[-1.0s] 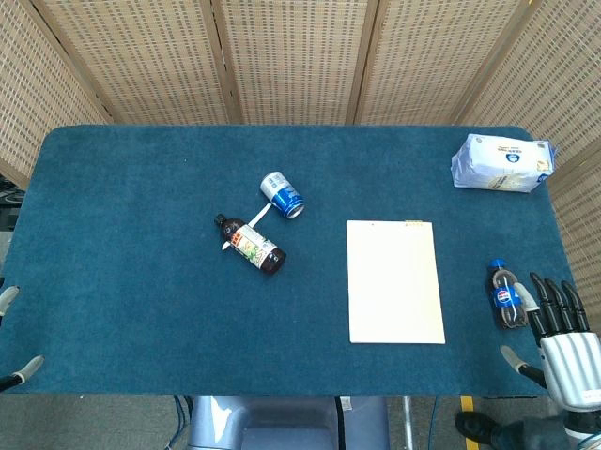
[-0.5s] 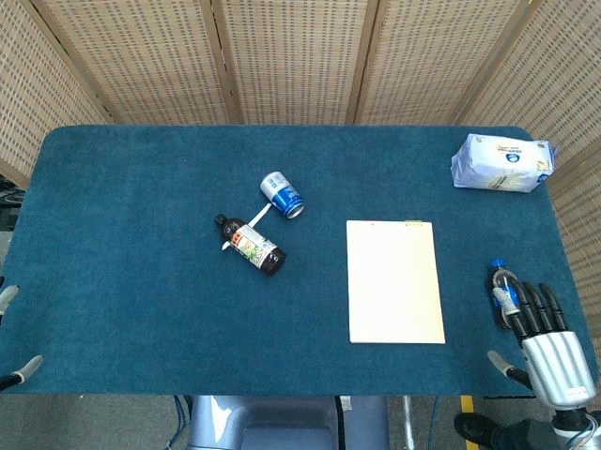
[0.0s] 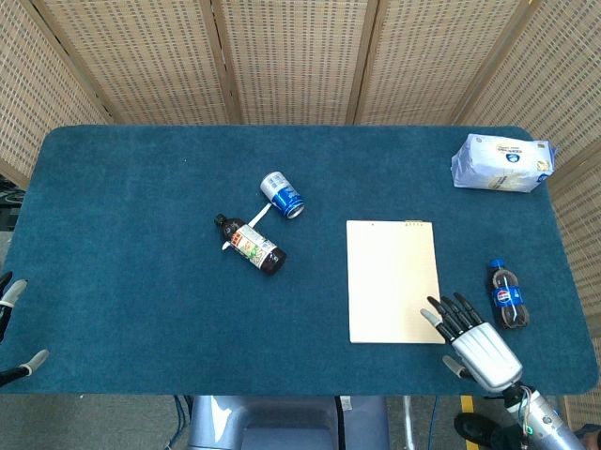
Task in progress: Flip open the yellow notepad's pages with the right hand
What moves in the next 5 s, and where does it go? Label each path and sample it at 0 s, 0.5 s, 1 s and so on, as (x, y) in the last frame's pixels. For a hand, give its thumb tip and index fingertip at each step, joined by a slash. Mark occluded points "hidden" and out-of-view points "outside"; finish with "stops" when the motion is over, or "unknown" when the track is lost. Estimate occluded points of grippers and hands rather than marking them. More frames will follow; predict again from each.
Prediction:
yellow notepad: (394, 282) (394, 282) (394, 282) (394, 282) (394, 282) (393, 280) (388, 270) (382, 262) (382, 261) (383, 266) (380, 304)
right robot hand: (444, 357)/(422, 310) (429, 356)/(403, 318) (424, 349)/(398, 313) (423, 343)/(397, 309) (420, 343)/(394, 311) (418, 339)/(393, 307) (411, 326)/(393, 297) (402, 304)/(380, 265) (404, 301)/(383, 265) (402, 302)/(390, 279) (413, 337)/(395, 314)

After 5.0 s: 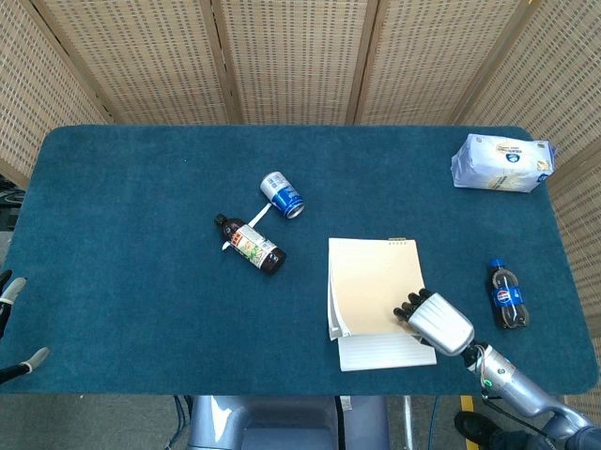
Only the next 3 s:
yellow notepad: (380, 304) (374, 337) (374, 331) (381, 302) (384, 278) (367, 271) (364, 270)
left robot hand: (48, 350)/(25, 279) (48, 350)/(25, 279) (49, 347)/(27, 277) (50, 339)/(28, 269) (52, 330)/(31, 261) stops
right robot hand: (413, 337)/(395, 314) (414, 362)/(396, 341) (413, 312)/(403, 284) (431, 264)/(430, 235) (441, 220)/(445, 189) (434, 217)/(436, 169) (434, 184)/(446, 120)

